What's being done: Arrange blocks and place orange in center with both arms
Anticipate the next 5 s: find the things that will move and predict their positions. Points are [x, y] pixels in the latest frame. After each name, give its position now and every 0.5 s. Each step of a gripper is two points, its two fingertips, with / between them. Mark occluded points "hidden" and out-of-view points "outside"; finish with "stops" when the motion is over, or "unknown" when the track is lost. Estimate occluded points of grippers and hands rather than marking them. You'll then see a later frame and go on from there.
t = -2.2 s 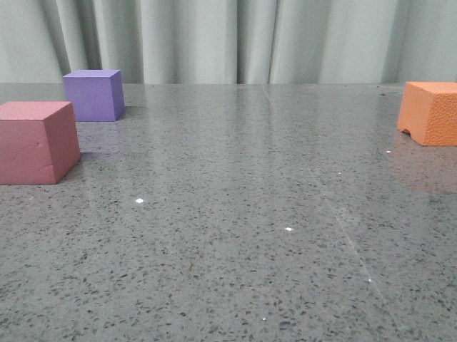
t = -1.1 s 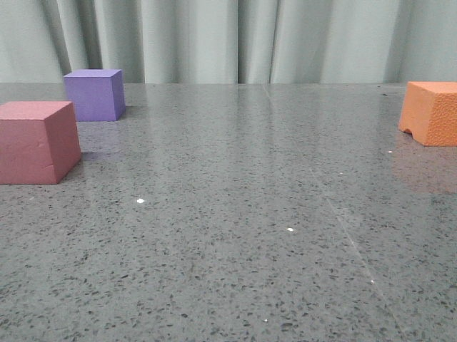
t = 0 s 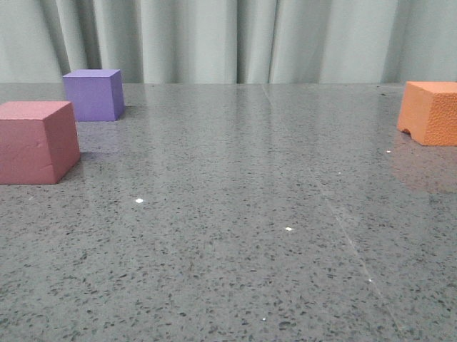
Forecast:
orange foam block: [437, 113] [437, 113] [437, 113] [437, 113] [423, 86] [300, 44] [226, 87] [213, 106] [211, 113] stops
right gripper: outside outside [436, 28]/[456, 31] [406, 107]/[456, 108] [391, 94]/[454, 95] [266, 47]/[331, 50] [193, 94]/[254, 95] [175, 102]/[241, 105] [165, 95]/[239, 101] outside outside

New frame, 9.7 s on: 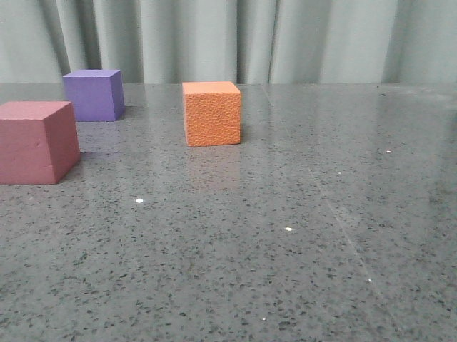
orange foam block: [211, 113] [211, 113] [211, 113] [211, 113] [211, 113] [211, 113] [211, 113] [211, 113] [211, 113] [208, 112] [163, 81]
left gripper: outside outside outside outside outside [169, 47]/[235, 38] [177, 49]/[243, 40] [179, 84]/[244, 79] [181, 97]/[241, 94] [180, 98]/[236, 97] [136, 65]/[191, 66]

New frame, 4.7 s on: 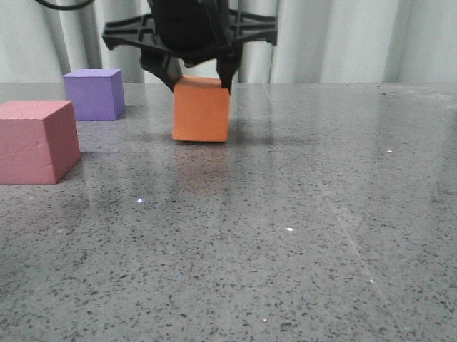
orange foam block: [201, 109] [128, 56] [73, 28] [64, 63] [56, 96] [67, 103] [65, 107] [61, 112] stops
left gripper: [175, 93]/[229, 94] [101, 39]/[157, 40] [44, 10]/[101, 11] [31, 45]/[90, 49] [21, 77]/[81, 84] [33, 84]/[91, 91] [32, 87]/[92, 94] [24, 93]/[102, 97] outside outside outside

